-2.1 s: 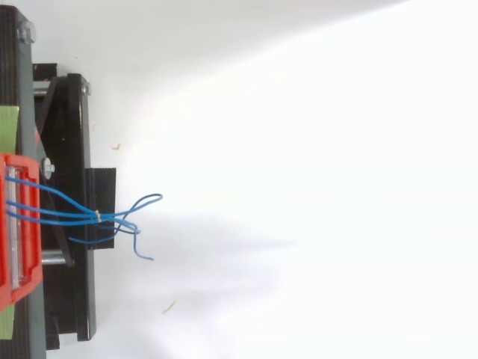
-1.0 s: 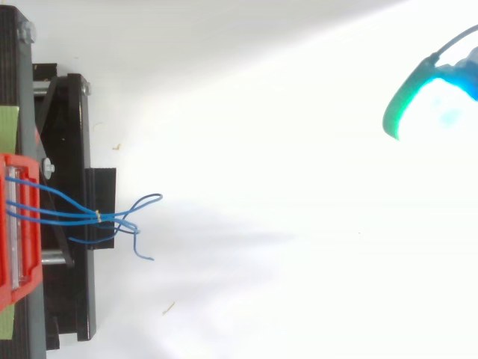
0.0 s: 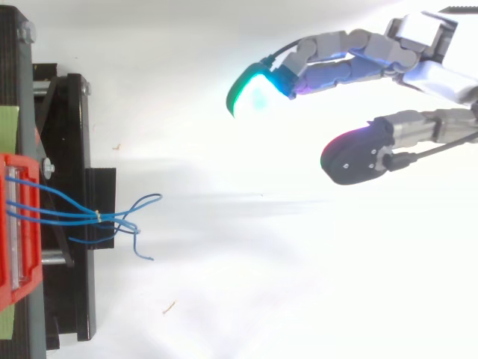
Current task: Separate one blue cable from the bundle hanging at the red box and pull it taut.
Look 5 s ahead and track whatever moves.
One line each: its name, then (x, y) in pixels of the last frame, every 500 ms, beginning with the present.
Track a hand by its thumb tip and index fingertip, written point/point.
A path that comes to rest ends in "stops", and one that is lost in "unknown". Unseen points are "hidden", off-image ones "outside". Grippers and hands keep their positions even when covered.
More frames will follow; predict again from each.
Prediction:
single blue cable: (91, 212) (91, 212) (91, 212) (91, 212) (91, 212) (91, 212) (91, 214) (90, 216) (90, 216) (92, 219) (96, 224)
tied pair of blue cables: (82, 220) (82, 220) (82, 220) (82, 220) (82, 220) (82, 220) (81, 221) (81, 222) (82, 222) (84, 224) (91, 230)
five-fingered robot hand: (320, 162)/(243, 117) (263, 164)/(199, 120) (227, 170)/(170, 130) (205, 177)/(152, 144) (186, 187)/(135, 160) (183, 207)/(130, 184) (184, 219)/(126, 192) (185, 231)/(121, 201) (170, 243)/(104, 211) (159, 251)/(96, 232) (158, 258)/(104, 249)

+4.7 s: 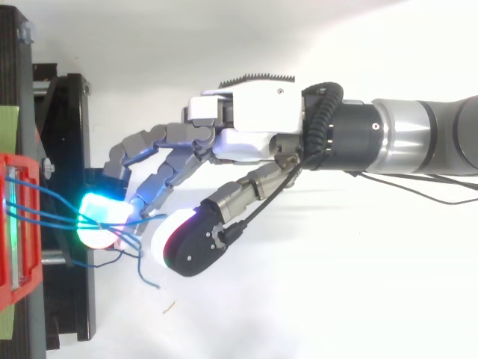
single blue cable: (93, 221) (99, 226) (103, 222) (108, 221) (112, 219) (115, 216) (116, 214) (115, 214) (113, 217) (113, 204) (115, 174)
tied pair of blue cables: (85, 226) (94, 233) (103, 232) (109, 230) (114, 228) (117, 226) (118, 225) (116, 226) (113, 225) (112, 214) (113, 184)
five-fingered robot hand: (158, 254)/(98, 243) (158, 260)/(108, 254) (149, 249)/(119, 257) (155, 253)/(124, 258) (165, 260)/(132, 257) (169, 257)/(140, 255) (164, 249)/(141, 253) (169, 263)/(141, 255) (161, 253)/(141, 257) (173, 259)/(144, 243) (169, 213)/(146, 195)

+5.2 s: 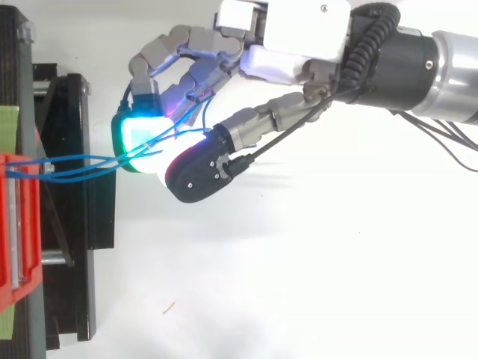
single blue cable: (116, 159) (117, 161) (117, 165) (119, 166) (119, 163) (118, 160) (116, 164) (114, 165) (110, 168) (107, 171) (105, 172)
tied pair of blue cables: (114, 167) (114, 170) (114, 177) (113, 198) (109, 209) (107, 215) (107, 216) (106, 216) stops
five-fingered robot hand: (163, 180)/(146, 167) (174, 200)/(151, 171) (152, 173)/(150, 176) (163, 196)/(156, 179) (167, 209)/(158, 189) (178, 224)/(159, 190) (165, 205)/(156, 190) (161, 205)/(153, 191) (163, 212)/(148, 191) stops

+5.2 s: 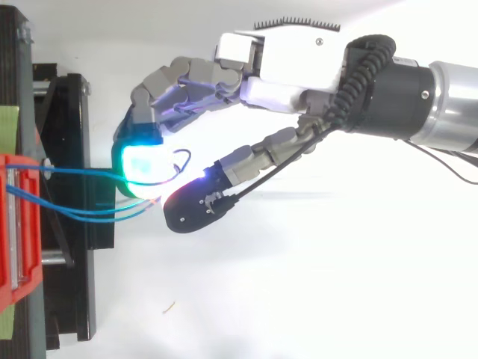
single blue cable: (104, 174) (105, 171) (108, 168) (110, 168) (111, 166) (112, 164) (113, 163) (117, 161) (123, 166) (130, 177) (137, 188)
tied pair of blue cables: (102, 216) (102, 219) (102, 220) (102, 221) (102, 221) (103, 221) (104, 221) (106, 221) (111, 229) (117, 241) (123, 254)
five-fingered robot hand: (163, 212)/(146, 193) (169, 218)/(145, 195) (164, 213)/(144, 195) (162, 211)/(145, 194) (159, 207)/(145, 194) (156, 206)/(146, 194) (156, 206)/(146, 193) (164, 204)/(156, 192) (181, 211)/(175, 198) (202, 222)/(196, 209) (223, 234)/(217, 221)

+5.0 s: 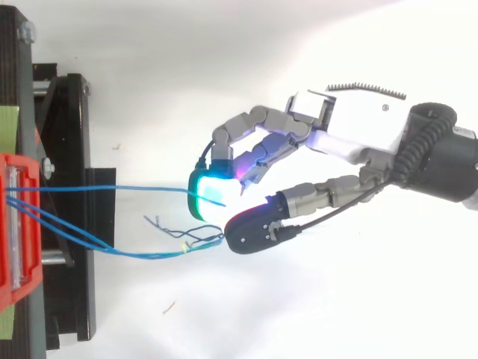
single blue cable: (137, 188) (136, 199) stops
five-fingered robot hand: (223, 234)/(217, 221) (221, 254)/(211, 237) (220, 253)/(210, 236) (220, 254)/(210, 236) (219, 253)/(214, 235) (218, 252)/(214, 234) (218, 251)/(214, 233) (218, 251)/(214, 233) (218, 254)/(214, 237) stops

